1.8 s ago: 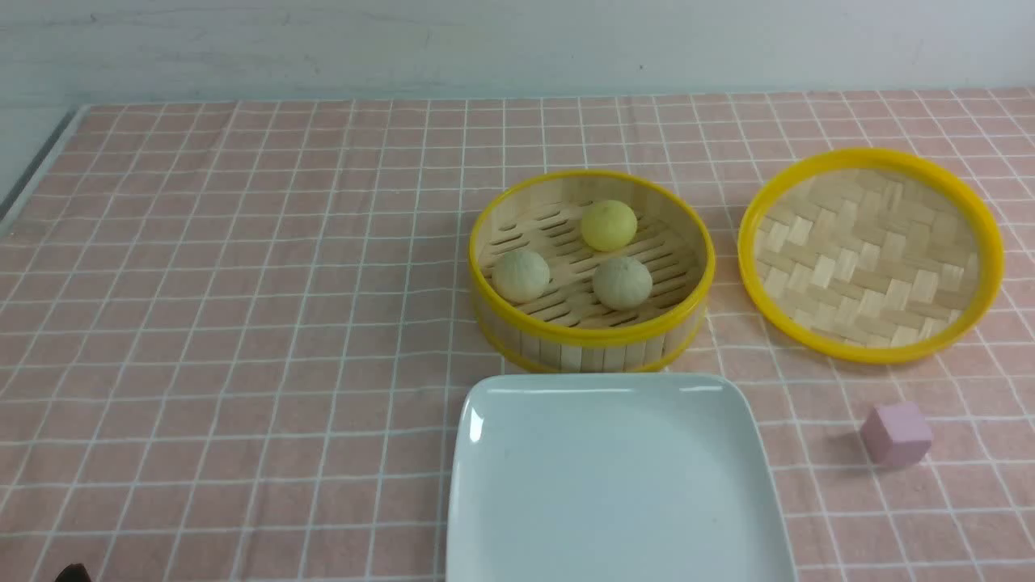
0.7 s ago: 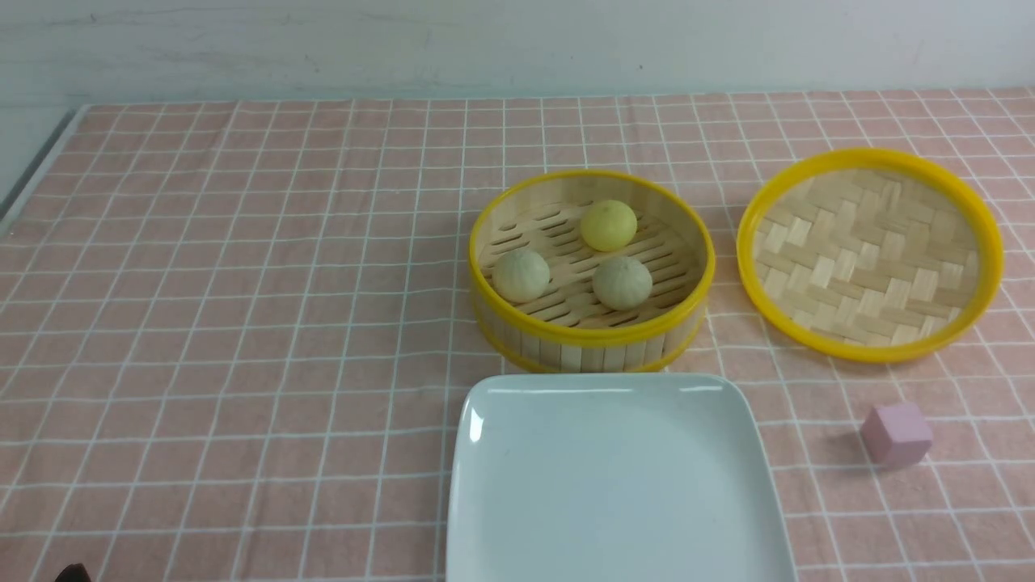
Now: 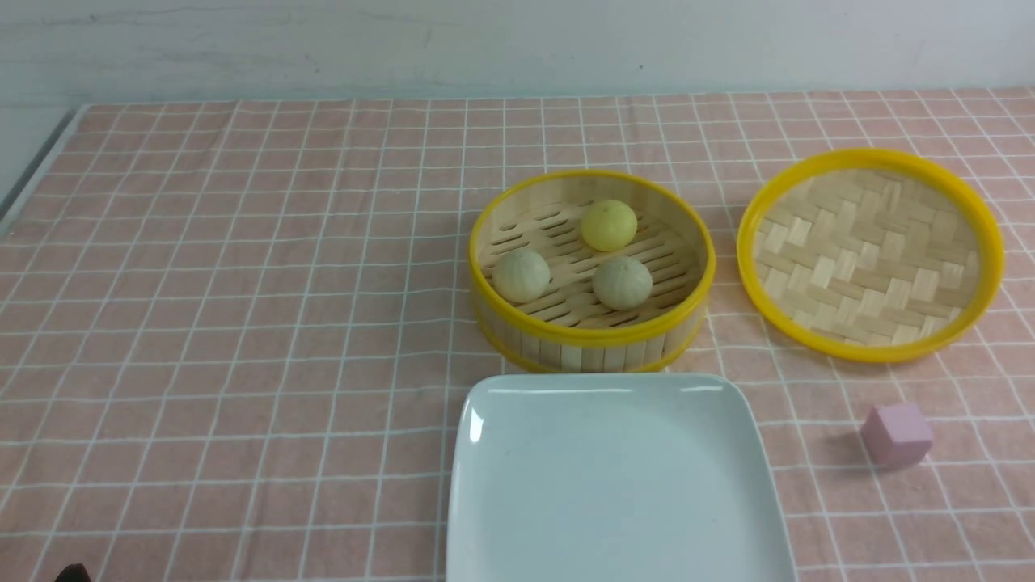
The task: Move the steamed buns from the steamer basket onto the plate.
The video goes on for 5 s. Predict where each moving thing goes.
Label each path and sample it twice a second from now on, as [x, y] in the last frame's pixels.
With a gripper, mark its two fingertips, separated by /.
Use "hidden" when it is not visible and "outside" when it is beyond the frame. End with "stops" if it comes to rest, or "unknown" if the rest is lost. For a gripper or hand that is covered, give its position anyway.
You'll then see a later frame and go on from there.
robot's left gripper: outside outside outside outside outside outside outside [307, 267]/[369, 289] [384, 185]/[444, 206] [301, 166]/[360, 181] [303, 178]/[362, 193]
robot's right gripper: outside outside outside outside outside outside outside [887, 178]/[903, 163] [706, 152]/[724, 132] [641, 206]/[663, 185] [629, 260]/[651, 241]

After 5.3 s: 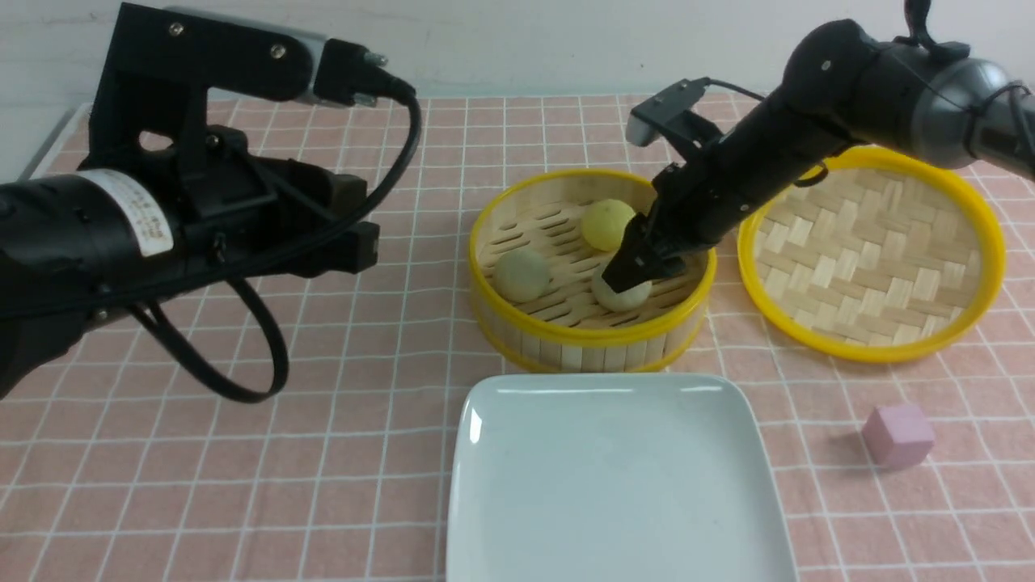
white steamed bun: [623, 283] [621, 281] [627, 181] [664, 80] [722, 169] [724, 347] [703, 416] [688, 433] [688, 449] stops
robot's right gripper: [609, 282]/[630, 263] [607, 285]/[620, 272] [614, 249]/[615, 248] [666, 33]/[668, 31] [735, 113]/[737, 112] [718, 366]/[720, 365] [690, 406]/[692, 404] [680, 428]/[688, 419] [675, 283]/[712, 244] [651, 148]/[687, 120] [592, 186]/[624, 166]

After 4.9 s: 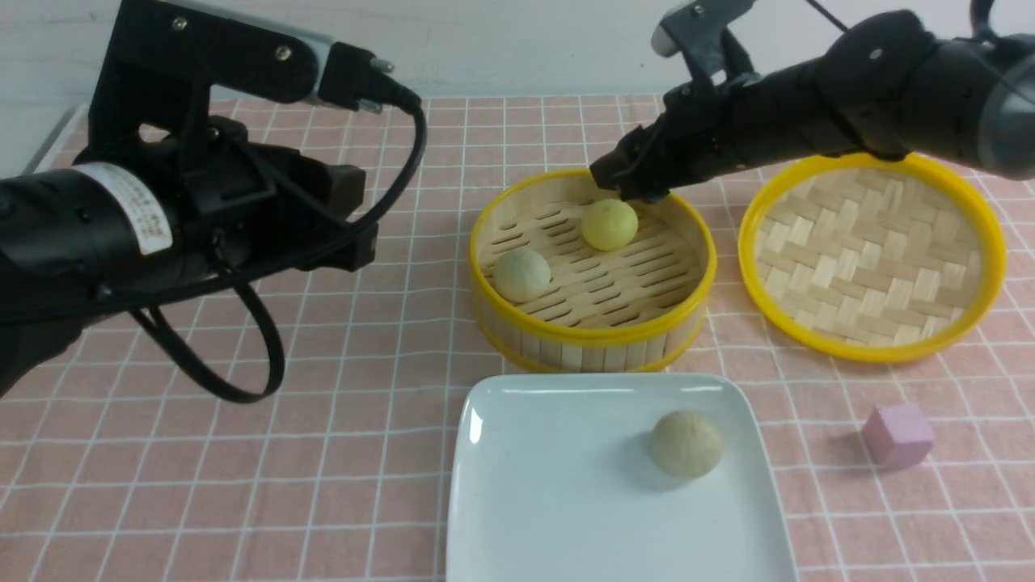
yellow steamed bun: [608, 225] [608, 225] [609, 211] [643, 203] [722, 235] [668, 362] [604, 437] stops
robot's left gripper: [300, 167]/[359, 186] [300, 168]/[359, 186] [300, 168]/[359, 186] [299, 171]/[358, 190] [299, 171]/[358, 190] [299, 171]/[358, 189] [299, 172]/[358, 191] [298, 174]/[357, 193] [304, 161]/[363, 180] [422, 159]/[473, 178] [525, 168]/[564, 195]
robot's right gripper: [594, 178]/[625, 157] [597, 220]/[627, 200] [603, 232]/[623, 219] [629, 71]/[631, 70] [769, 131]/[769, 130] [658, 393]/[659, 391] [593, 430]/[594, 429] [575, 395]/[608, 340] [748, 38]/outside outside outside

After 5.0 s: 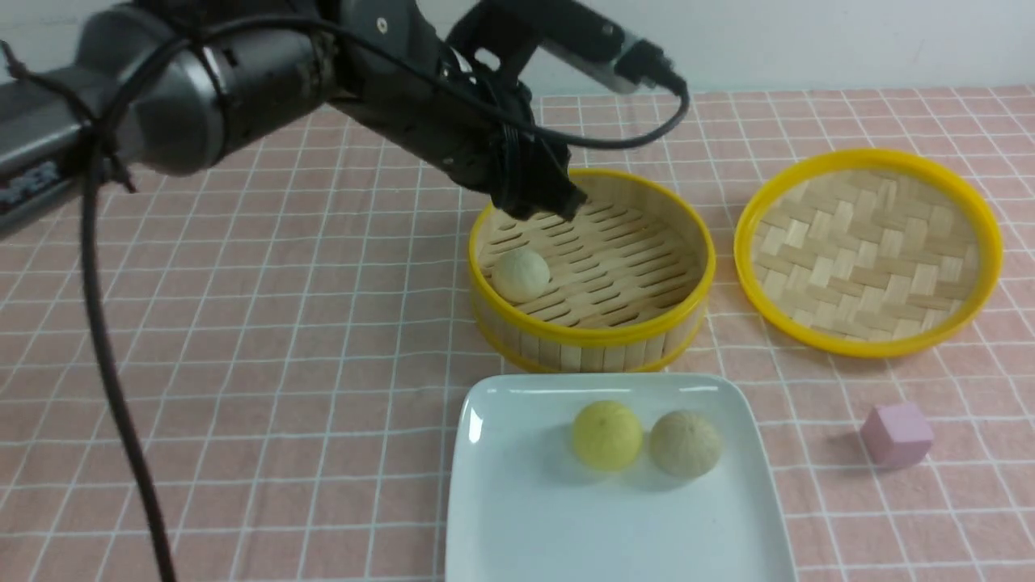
white steamed bun: [521, 275] [521, 275] hidden hidden hidden [474, 126] [463, 261] [499, 436] [521, 452] stops
robot's left gripper: [525, 168]/[564, 195] [514, 242]/[562, 277] [508, 245]/[549, 280] [520, 250]/[542, 270] [531, 257]/[533, 259] [479, 99]/[483, 101] [477, 255]/[480, 257] [523, 422]/[526, 424] [529, 426]/[541, 436] [503, 246]/[563, 293] [360, 62]/[438, 107]
robot's right gripper: outside outside [1027, 268]/outside [1026, 263]/outside [1025, 252]/outside [1027, 205]/outside [1028, 196]/outside [1015, 199]/outside [1014, 198]/outside [1020, 174]/outside outside

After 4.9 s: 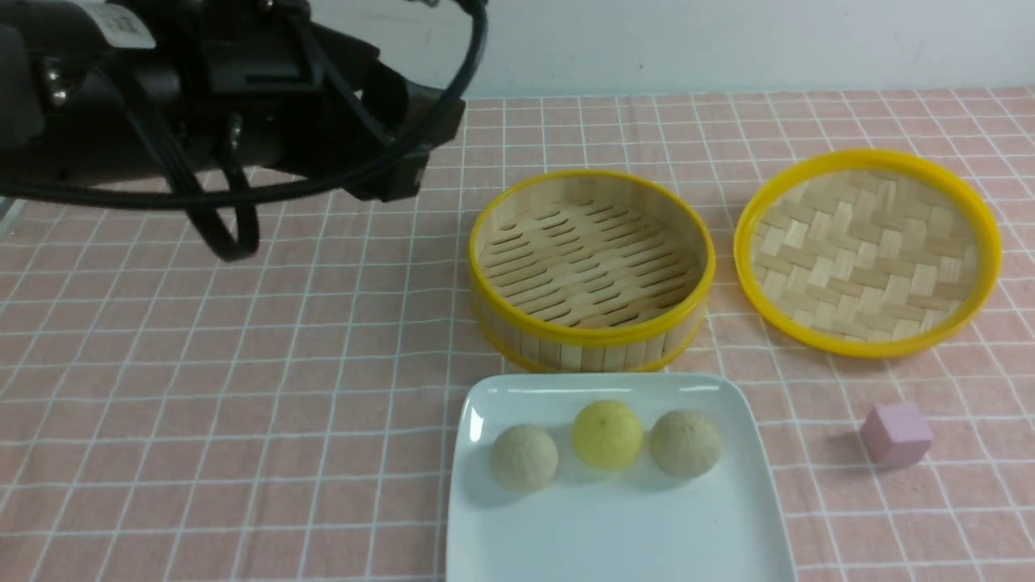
robot's left gripper: [377, 67]/[454, 113] [341, 34]/[421, 79] [339, 24]/[421, 69] [344, 33]/[424, 78] [345, 34]/[425, 78] [372, 40]/[454, 66] [274, 72]/[354, 103] outside/[60, 343] outside/[47, 503] outside/[93, 538] outside/[85, 531]

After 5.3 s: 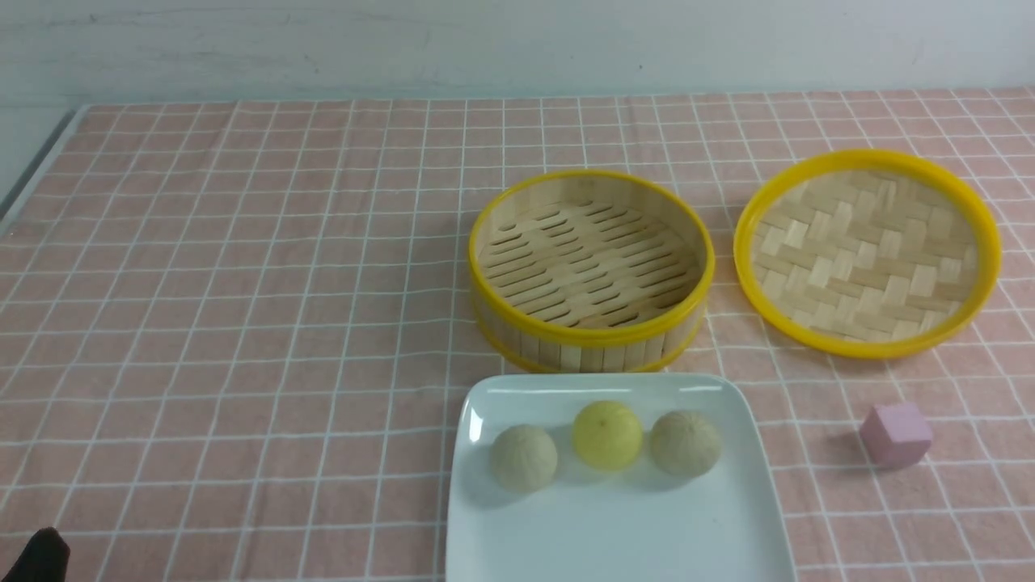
robot's left gripper: outside/[56, 547] outside/[34, 580] stops

